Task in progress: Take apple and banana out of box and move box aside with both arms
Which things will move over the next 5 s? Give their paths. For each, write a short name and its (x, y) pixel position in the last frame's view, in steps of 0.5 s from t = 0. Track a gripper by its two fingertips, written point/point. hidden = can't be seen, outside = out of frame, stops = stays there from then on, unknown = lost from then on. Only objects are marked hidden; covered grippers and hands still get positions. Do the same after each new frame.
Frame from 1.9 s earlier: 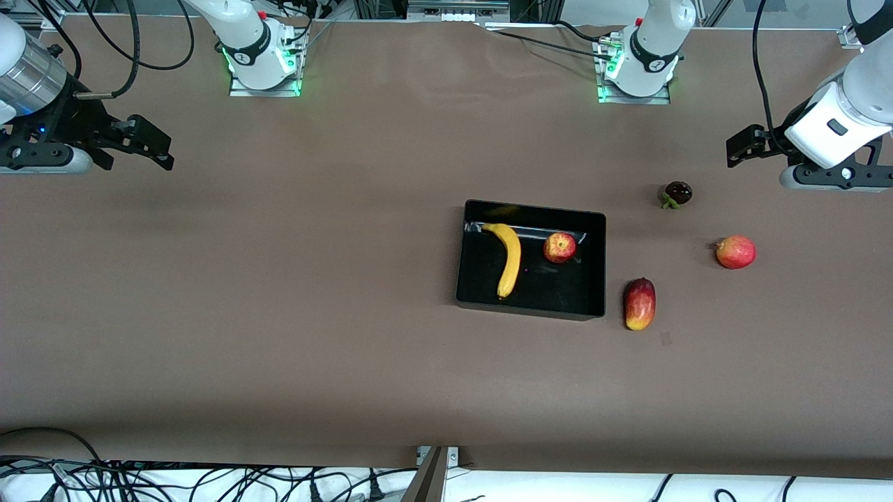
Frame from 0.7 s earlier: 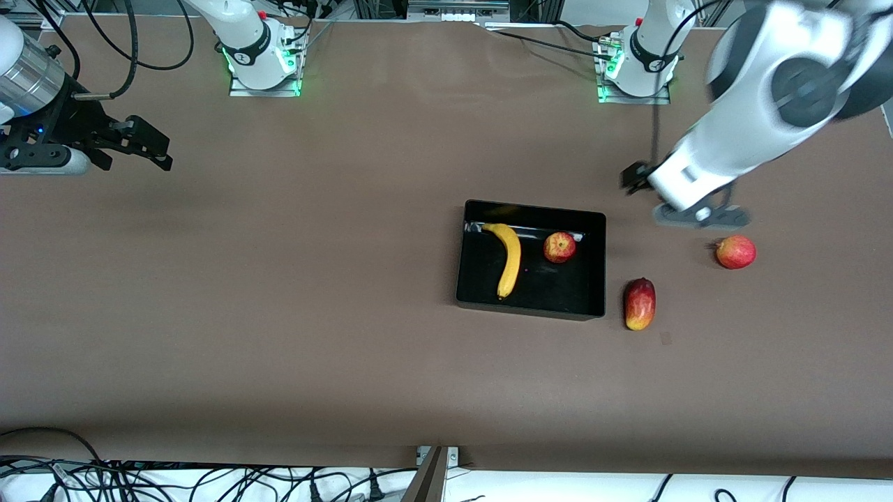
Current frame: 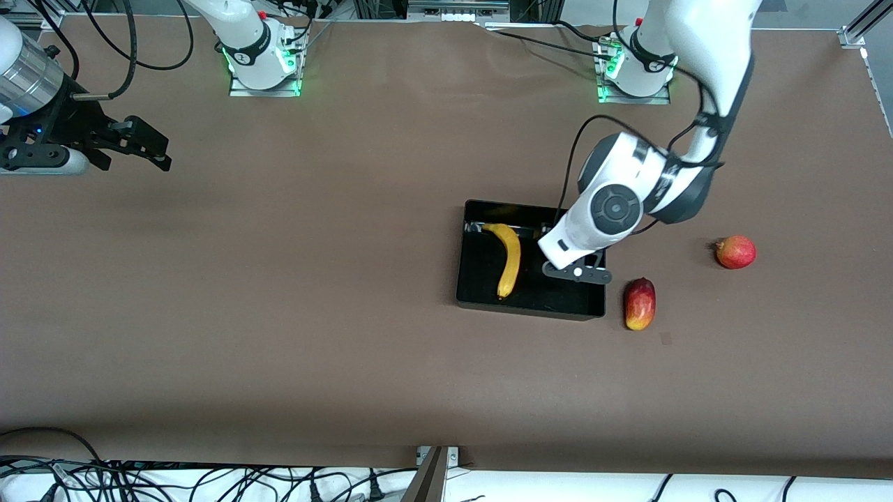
red-yellow apple: hidden hidden hidden (642, 213) (669, 219) hidden hidden (646, 220) stops
robot's left gripper: (545, 239)/(584, 244) (542, 245)/(579, 252) (545, 249)/(571, 254) (600, 221)/(631, 224) (657, 226)/(685, 233) (633, 218)/(658, 225) (626, 220)/(661, 232) (594, 230)/(635, 243) (527, 247)/(568, 253) (490, 247)/(529, 256) (486, 248)/(522, 256)

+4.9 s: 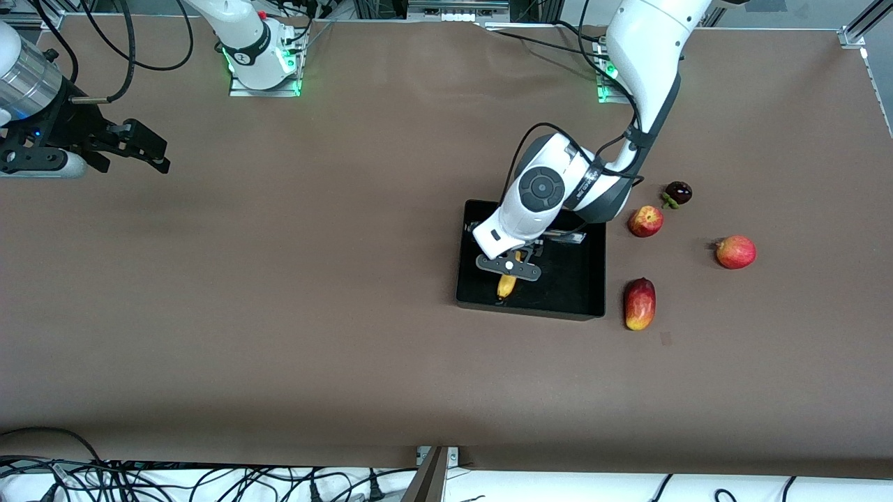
yellow banana: (508, 257) (504, 256) (502, 255) (524, 254) (609, 266) (693, 276) (688, 272) (678, 272) stops
black plastic box: (532, 259) (532, 259) (532, 259) (532, 259) (532, 259) (532, 259) (532, 259) (532, 259) (531, 260) (527, 263) (486, 270)
robot's left gripper: (483, 245)/(520, 253) (484, 255)/(518, 262) (496, 258)/(509, 260) (512, 252)/(526, 254) (602, 271)/(618, 272) (710, 278)/(724, 280) (676, 277)/(689, 279) (690, 282)/(725, 288) (754, 251)/(802, 257) (773, 170)/(831, 170) (760, 168)/(819, 169)
robot's right gripper: (110, 167)/(164, 168) (109, 168)/(164, 168) (109, 168)/(164, 168) (110, 170)/(165, 171) (133, 184)/(185, 183) (220, 187)/(270, 178) (338, 205)/(383, 204) (436, 213)/(474, 217) (446, 221)/(478, 224) (457, 231)/(465, 231) (449, 241)/(451, 241)

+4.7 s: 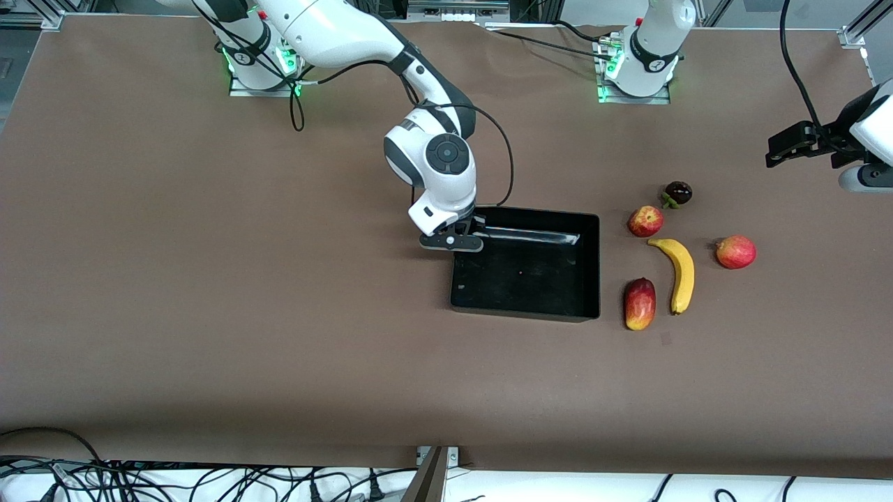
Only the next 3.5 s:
black plastic box: (526, 264) (459, 274) (392, 284) (266, 284) (250, 276) (246, 272) stops
robot's left gripper: (769, 163)/(829, 163) (752, 166)/(810, 167) (744, 161)/(801, 164) (745, 160)/(802, 162) stops
robot's right gripper: (457, 234)/(459, 234) (426, 250)/(428, 250) (311, 259)/(313, 259) (190, 269)/(192, 269) (180, 261)/(182, 261) (182, 255)/(184, 255) (182, 250)/(184, 250) (153, 258)/(181, 256)

